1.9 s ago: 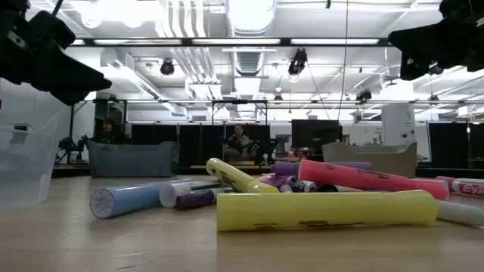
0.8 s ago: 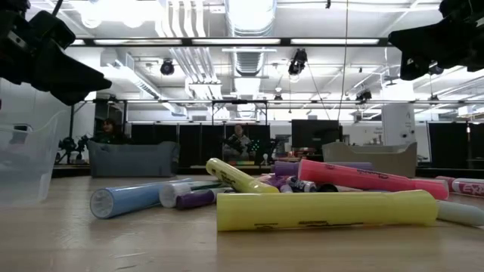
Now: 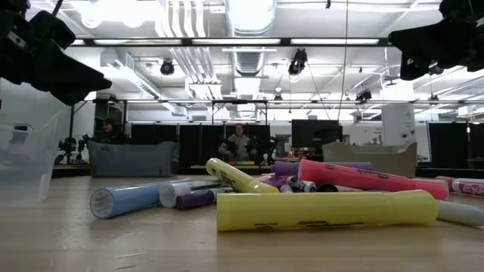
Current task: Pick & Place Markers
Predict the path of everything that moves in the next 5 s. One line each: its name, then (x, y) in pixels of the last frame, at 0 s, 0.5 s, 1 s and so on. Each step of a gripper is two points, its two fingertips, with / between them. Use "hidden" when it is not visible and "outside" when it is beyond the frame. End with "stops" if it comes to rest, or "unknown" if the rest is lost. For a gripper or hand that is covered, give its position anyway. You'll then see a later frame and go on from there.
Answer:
purple highlighter: (324, 169) (324, 169) (324, 169) (324, 169) (324, 169) (324, 169) (324, 169) (324, 169) (320, 168) (293, 158) (253, 107)
robot's left gripper: (109, 95)/(103, 90) (111, 94)/(105, 92) (112, 92)/(109, 83) (123, 61)/(120, 51) (123, 56)/(121, 45) (123, 56)/(121, 45) (123, 56)/(121, 46) (123, 56)/(121, 46) (123, 56)/(121, 45) (124, 52)/(121, 41) (123, 36)/(120, 25)
robot's right gripper: (389, 38)/(389, 39) (392, 36)/(391, 37) (385, 41)/(385, 41) (376, 70)/(372, 78) (352, 88)/(348, 95) (338, 126)/(331, 130) (339, 164)/(331, 163) (341, 174)/(335, 172) (337, 181)/(334, 179) (305, 165)/(304, 165) (236, 100)/(237, 103)

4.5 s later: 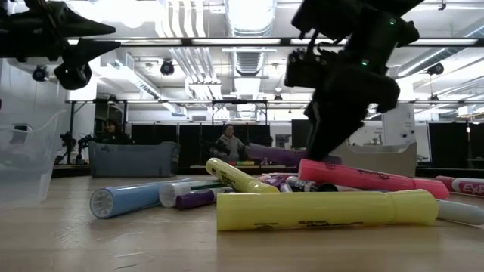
purple highlighter: (293, 158) (253, 107) (213, 57) (178, 16) (167, 15) (165, 20) (162, 26) (160, 30) (159, 28) stops
robot's left gripper: (124, 52)/(121, 41) (123, 36)/(120, 25) (123, 24)/(119, 15) (138, 21)/(133, 8) (148, 5)/outside (140, 0)/outside outside (144, 1)/outside (147, 2)/outside (144, 11)/outside (147, 17)/(142, 4)
robot's right gripper: (305, 165)/(304, 165) (236, 100)/(237, 103) (194, 26)/(197, 31) (171, 22)/(175, 27) (162, 17)/(166, 23) (166, 37)/(170, 42) (163, 34)/(165, 39) stops

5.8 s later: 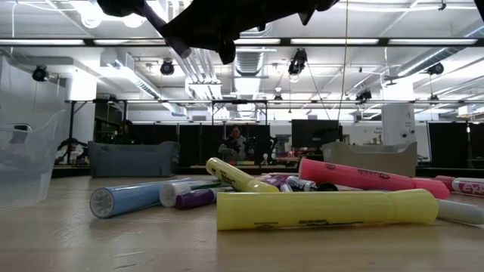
purple highlighter: (159, 25) (158, 25) (157, 25) (147, 50) (141, 77) (152, 92) (159, 116) (165, 134) (163, 141) (160, 145) (157, 147)
robot's left gripper: (144, 13)/(142, 7) (144, 12)/(142, 6) (142, 13)/(140, 7) (138, 39)/(138, 36) (132, 71)/(135, 69) (147, 86)/(150, 84) (155, 104)/(159, 104) (162, 120)/(166, 120) (158, 125)/(162, 125) (152, 135)/(156, 135) (152, 135)/(156, 135)
robot's right gripper: (163, 36)/(166, 41) (160, 31)/(168, 45) (165, 44)/(178, 67) (192, 84)/(203, 101) (200, 96)/(209, 112) (193, 82)/(201, 102) (194, 71)/(200, 96) (193, 70)/(199, 95) (194, 68)/(200, 94) stops

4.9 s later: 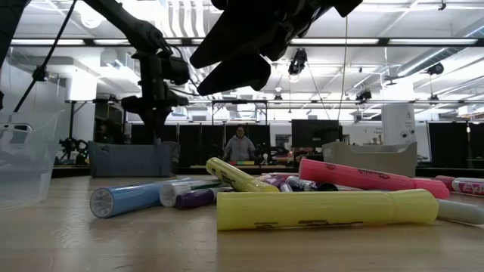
robot's left gripper: (152, 135)/(156, 135) (152, 135)/(156, 135) (152, 135)/(156, 135) (151, 135)/(156, 135) (152, 135)/(156, 135) (152, 135)/(157, 135) (152, 135)/(157, 135) (150, 135)/(159, 135) (150, 135)/(159, 135) (147, 135)/(158, 135) (119, 151)/(132, 151)

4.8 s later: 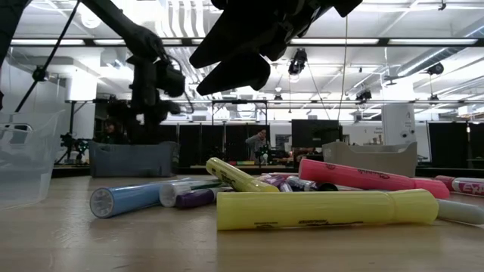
robot's left gripper: (131, 143)/(143, 142) (122, 150)/(135, 151) (133, 149)/(146, 149) (136, 147)/(146, 147) (138, 146)/(139, 148) (130, 154)/(129, 156) (135, 159)/(132, 161) (140, 164)/(137, 167) (139, 168)/(136, 171) (138, 168)/(138, 169) (132, 145)/(131, 146)
robot's right gripper: (193, 65)/(199, 92) (194, 69)/(201, 94) (195, 70)/(201, 95) (194, 76)/(201, 95) stops

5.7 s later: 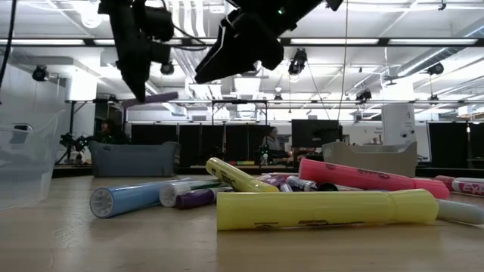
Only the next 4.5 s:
purple highlighter: (150, 100) (145, 67) (146, 44) (149, 35) (150, 33) (148, 33) (157, 42) (178, 44) hidden hidden
robot's left gripper: (141, 100)/(141, 99) (139, 66)/(138, 61) (135, 48)/(134, 42) (137, 40)/(135, 33) (139, 37)/(137, 30) (139, 37)/(137, 29) (165, 53)/(163, 39) (176, 1)/outside outside outside
robot's right gripper: (196, 80)/(197, 72) (184, 56)/(183, 38) (181, 51)/(179, 32) (178, 44)/(177, 26) (178, 42)/(177, 28) (178, 38)/(177, 33) (183, 48)/(184, 44) (201, 46)/(202, 45) outside outside

